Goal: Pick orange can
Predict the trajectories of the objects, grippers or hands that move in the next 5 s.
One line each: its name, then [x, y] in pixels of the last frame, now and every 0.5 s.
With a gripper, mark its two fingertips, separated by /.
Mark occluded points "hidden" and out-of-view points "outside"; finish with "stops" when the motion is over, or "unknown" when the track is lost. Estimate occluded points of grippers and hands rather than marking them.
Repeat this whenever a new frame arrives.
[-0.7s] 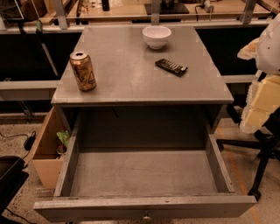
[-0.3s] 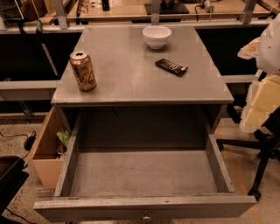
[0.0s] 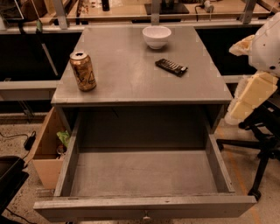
robot gripper: [230, 121]/[231, 50] [199, 107]/[211, 44] [179, 96]/[198, 36] [165, 89]/[188, 31] [152, 85]/[177, 30] [124, 83]/[152, 33] [96, 81]/[128, 37] [76, 79]/[107, 42] [72, 77]/[94, 50] [69, 74]/[84, 56] [68, 73]/[83, 57]

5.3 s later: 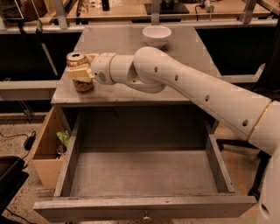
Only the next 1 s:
orange can: [80, 72] [78, 54] [80, 24]
robot gripper: [67, 72]/[82, 57] [64, 54]/[80, 38] [63, 23]/[81, 5]

